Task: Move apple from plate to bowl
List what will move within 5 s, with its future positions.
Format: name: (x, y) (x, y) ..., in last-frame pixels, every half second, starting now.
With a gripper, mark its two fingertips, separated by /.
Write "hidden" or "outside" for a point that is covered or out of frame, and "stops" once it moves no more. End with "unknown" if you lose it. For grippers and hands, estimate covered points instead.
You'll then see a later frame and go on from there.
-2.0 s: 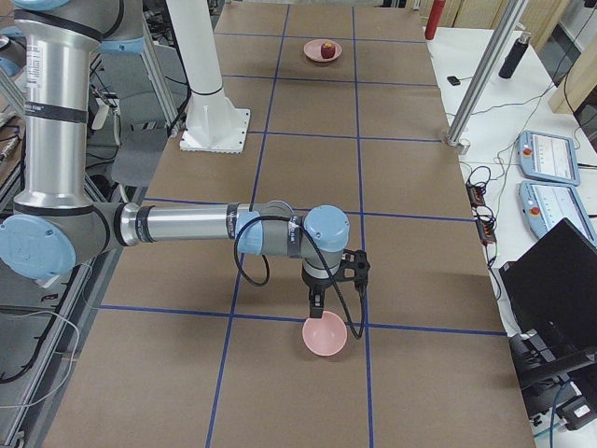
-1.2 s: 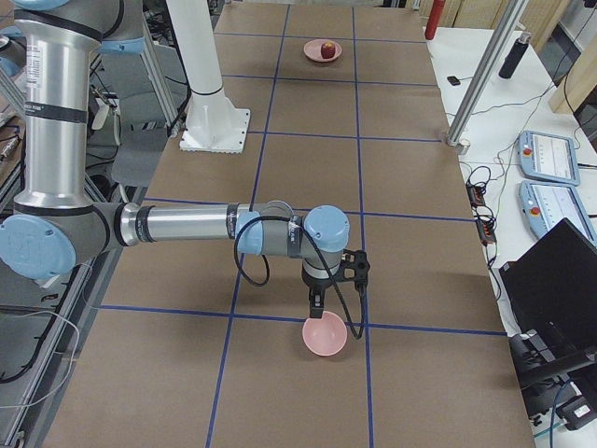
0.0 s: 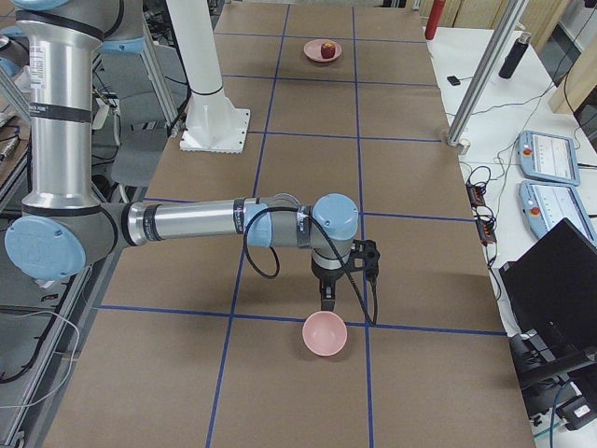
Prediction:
pink bowl: (325, 334) (325, 334) (325, 334) (325, 334) (325, 334) (324, 330) (324, 321) (323, 311) (335, 267) (353, 206) (371, 144)
robot's right gripper: (325, 272)/(326, 304) (324, 285)/(325, 319) (328, 317)/(331, 352) (329, 324)/(332, 357) (320, 327)/(323, 360) (318, 330)/(320, 362) (317, 341)/(318, 355) (321, 331)/(321, 332) (362, 278)/(362, 279) (382, 206)/(382, 207) (368, 154)/(368, 155)

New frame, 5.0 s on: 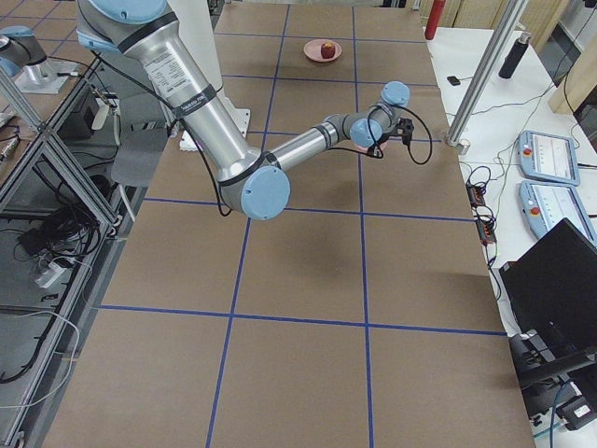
pink bowl: (372, 141) (367, 136) (361, 131) (357, 128) (357, 130) (357, 132) hidden hidden hidden hidden hidden
robot's left gripper: outside outside outside outside outside outside (337, 6)/(336, 14) (334, 23)/(332, 31) (331, 32)/(329, 42) (330, 35)/(329, 44) (333, 38)/(332, 48)
robot's right gripper: (368, 152)/(368, 153) (356, 135)/(356, 136) (356, 131)/(356, 131) (355, 137)/(355, 138) (356, 119)/(353, 131) (366, 115)/(362, 135) (373, 132)/(371, 153) (373, 145)/(374, 166) stops

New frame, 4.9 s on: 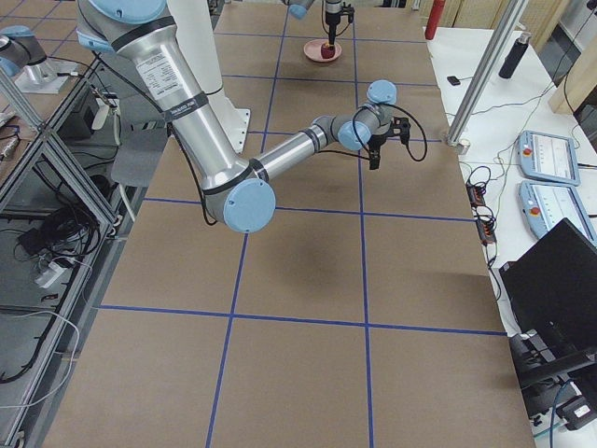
red apple: (327, 50) (327, 50) (327, 50) (327, 50) (328, 46) (329, 40) (334, 42) (352, 61) (362, 88) (362, 110) (357, 122)
robot's left gripper: (333, 37)/(332, 47) (333, 39)/(332, 49) (332, 40)/(331, 50) (330, 43)/(329, 53) (328, 44)/(327, 53) (321, 31)/(320, 39) (337, 31)/(338, 39) (353, 53)/(358, 59) (363, 84)/(370, 90) (362, 106)/(368, 113) (356, 117)/(362, 125)
robot's right gripper: (371, 147)/(372, 168) (371, 147)/(372, 168) (370, 148)/(372, 168) (370, 148)/(371, 169) (370, 148)/(371, 169) (370, 147)/(371, 167) (369, 152)/(371, 174) (369, 173)/(372, 196) (370, 185)/(375, 208) stops

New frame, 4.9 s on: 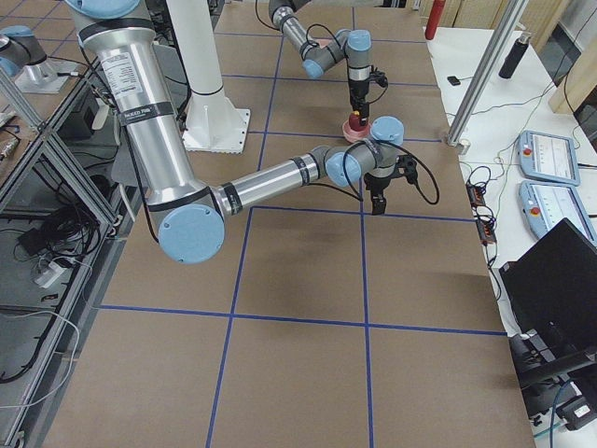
robot's left gripper: (357, 116)/(363, 123) (354, 119)/(360, 127) (354, 120)/(360, 128) (354, 114)/(362, 124) (359, 100)/(365, 109) (363, 63)/(369, 69) (365, 41)/(370, 46) (357, 12)/(355, 20) outside/(337, 2) outside outside
robot's right gripper: (369, 190)/(375, 213) (370, 188)/(376, 211) (370, 187)/(376, 210) (370, 188)/(377, 210) (371, 189)/(377, 212) (377, 192)/(383, 215) (382, 211)/(388, 233) (384, 247)/(392, 274) (361, 281)/(367, 312) (346, 296)/(349, 329) (341, 295)/(342, 328)

